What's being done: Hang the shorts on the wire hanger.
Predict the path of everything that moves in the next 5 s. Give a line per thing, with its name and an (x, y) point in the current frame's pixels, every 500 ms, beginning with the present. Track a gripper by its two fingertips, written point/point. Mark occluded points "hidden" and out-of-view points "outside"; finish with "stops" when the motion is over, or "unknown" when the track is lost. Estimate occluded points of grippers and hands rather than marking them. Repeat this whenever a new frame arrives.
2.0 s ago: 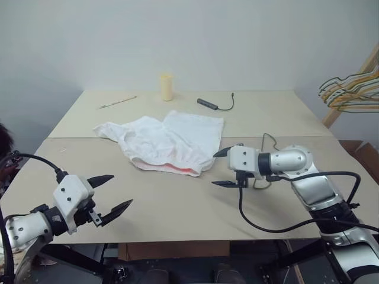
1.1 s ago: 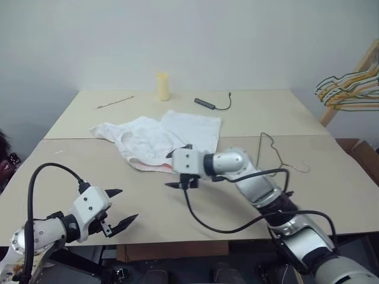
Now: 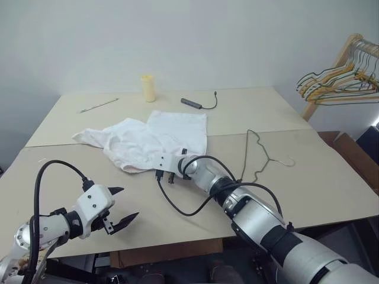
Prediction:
white shorts: (150, 143) (158, 153) (168, 157) (169, 157) (170, 156) (173, 156) (172, 156) (168, 154) (156, 167) (156, 174) (157, 178)
left gripper: (124, 189)/(139, 212) (123, 189)/(138, 213) (124, 190)/(138, 214) (118, 183)/(131, 206) (93, 166)/(102, 191) (103, 167)/(108, 180) (109, 170)/(110, 173) (105, 180)/(105, 183) (105, 216)/(105, 219) (107, 221)/(109, 234) (107, 214)/(110, 244)
right gripper: (152, 160)/(152, 163) (194, 160)/(194, 163) (211, 157)/(212, 159) (212, 153)/(214, 169) (189, 169)/(187, 193) (186, 180)/(182, 198) (188, 186)/(188, 192) (187, 182)/(187, 185) (199, 187)/(199, 190) (210, 184)/(212, 195) (216, 175)/(220, 200)

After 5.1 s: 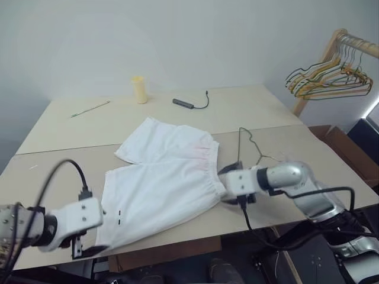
white shorts: (158, 179) (156, 180) (149, 185) (143, 186) (142, 188) (143, 187) (147, 186) (150, 185) (148, 185) (145, 186) (145, 186)
green wire hanger: (254, 156) (253, 155) (249, 154) (240, 152) (238, 153) (223, 142) (200, 125) (177, 107) (171, 109) (156, 93) (163, 96)
left gripper: (107, 212)/(111, 246) (138, 172)/(147, 202) (146, 169)/(155, 198) (154, 160)/(165, 188) (155, 162)/(166, 191) (157, 147)/(166, 170) (161, 123)/(166, 136) (164, 99)/(166, 102) (161, 102)/(162, 105) (137, 86)/(139, 89) (137, 91)/(139, 94)
right gripper: (217, 173)/(221, 201) (230, 153)/(221, 169) (252, 162)/(243, 176) (239, 162)/(232, 167) (236, 162)/(234, 165) (225, 157)/(224, 159) (208, 148)/(207, 150) (191, 138)/(190, 141) (196, 143)/(190, 152) (208, 149)/(201, 164) (194, 168)/(196, 181)

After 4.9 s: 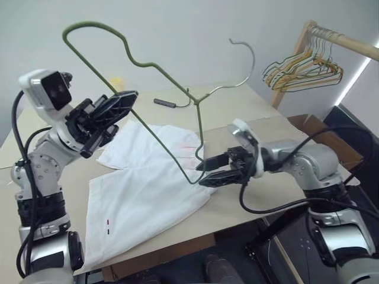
white shorts: (145, 186) (145, 186) (145, 186) (145, 186) (145, 186) (145, 186) (147, 185) (149, 184) (153, 183) (154, 181) (155, 179)
green wire hanger: (163, 96) (163, 95) (162, 97) (203, 119) (226, 149) (237, 166) (230, 162) (223, 160) (219, 156) (217, 151) (211, 143)
left gripper: (137, 91)/(139, 94) (138, 89)/(140, 92) (139, 92)/(140, 95) (135, 130)/(144, 145) (140, 152)/(150, 172) (145, 160)/(155, 182) (146, 163)/(156, 185) (147, 166)/(157, 187) (148, 170)/(158, 191) (149, 171)/(160, 192) (148, 159)/(159, 181)
right gripper: (195, 169)/(198, 183) (188, 167)/(187, 175) (186, 170)/(185, 173) (212, 173)/(211, 176) (235, 190)/(235, 192) (249, 202)/(249, 205) (244, 196)/(244, 199) (240, 192)/(240, 195) (237, 188)/(238, 191) (231, 183)/(232, 186) (227, 176)/(227, 179)

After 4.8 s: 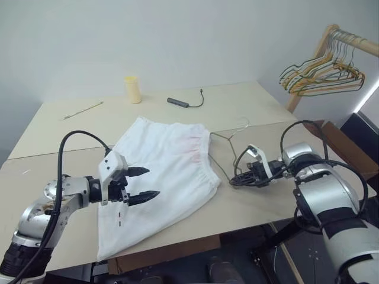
white shorts: (156, 180) (154, 178) (149, 179) (147, 182) (145, 186) (144, 187) (144, 186) (143, 185) (143, 185) (154, 183) (162, 181)
green wire hanger: (217, 149) (203, 133) (185, 129) (175, 137) (166, 144) (161, 146) (158, 137) (157, 131) (158, 131) (155, 136) (156, 140)
left gripper: (150, 170)/(160, 192) (145, 142)/(157, 166) (126, 83)/(140, 114) (134, 111)/(140, 136) (140, 137)/(141, 152) (137, 145)/(139, 150) (133, 139)/(135, 143) (132, 135)/(134, 138) (133, 135)/(136, 138) (129, 140)/(132, 143) (129, 144)/(132, 147)
right gripper: (229, 181)/(230, 183) (223, 169)/(223, 171) (214, 160)/(214, 163) (208, 161)/(208, 163) (203, 163)/(203, 165) (202, 154)/(200, 161) (218, 146)/(209, 159) (215, 154)/(207, 164) (192, 168)/(192, 170) (209, 159)/(209, 162) (215, 149)/(215, 151)

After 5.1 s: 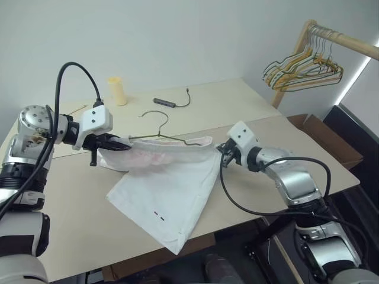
white shorts: (163, 180) (167, 174) (169, 170) (174, 174) (174, 176) (175, 177) (176, 179) (180, 176) (206, 168) (252, 159) (296, 149)
green wire hanger: (156, 141) (159, 136) (161, 132) (163, 137) (163, 139) (165, 140) (166, 145) (178, 137) (219, 124) (287, 112) (341, 100)
left gripper: (129, 145)/(132, 148) (132, 140)/(135, 143) (134, 136)/(137, 139) (136, 140)/(139, 143) (136, 142)/(139, 145) (137, 142)/(140, 145) (139, 146)/(142, 149) (134, 131)/(139, 147) (133, 110)/(143, 135) (149, 95)/(160, 119) (153, 94)/(165, 119)
right gripper: (216, 147)/(216, 149) (202, 135)/(202, 137) (194, 128)/(194, 131) (197, 128)/(192, 148) (206, 130)/(199, 148) (199, 137)/(193, 155) (195, 148)/(192, 156) (205, 147)/(204, 151) (240, 137)/(239, 140) (296, 121)/(295, 124) (347, 101)/(347, 104)

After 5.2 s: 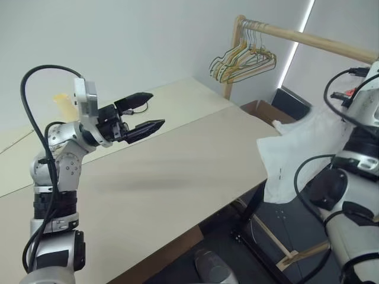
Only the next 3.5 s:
white shorts: (314, 145) (320, 143) (320, 144) (322, 145) (325, 148) (340, 168) (364, 204) (371, 220)
green wire hanger: (361, 95) (366, 99) (365, 104) (367, 105) (368, 107) (370, 111) hidden hidden
left gripper: (153, 95)/(165, 120) (153, 99)/(165, 125) (153, 98)/(165, 124) (152, 95)/(164, 122) (143, 102)/(156, 126) (118, 128)/(136, 146) (104, 154)/(126, 169) (107, 160)/(130, 175)
right gripper: (367, 92)/(367, 95) (370, 95)/(370, 98) (369, 88)/(372, 93) (370, 76)/(376, 81) (325, 53)/(343, 49) (245, 72)/(254, 72) (207, 116)/(195, 139) (198, 126)/(189, 150)

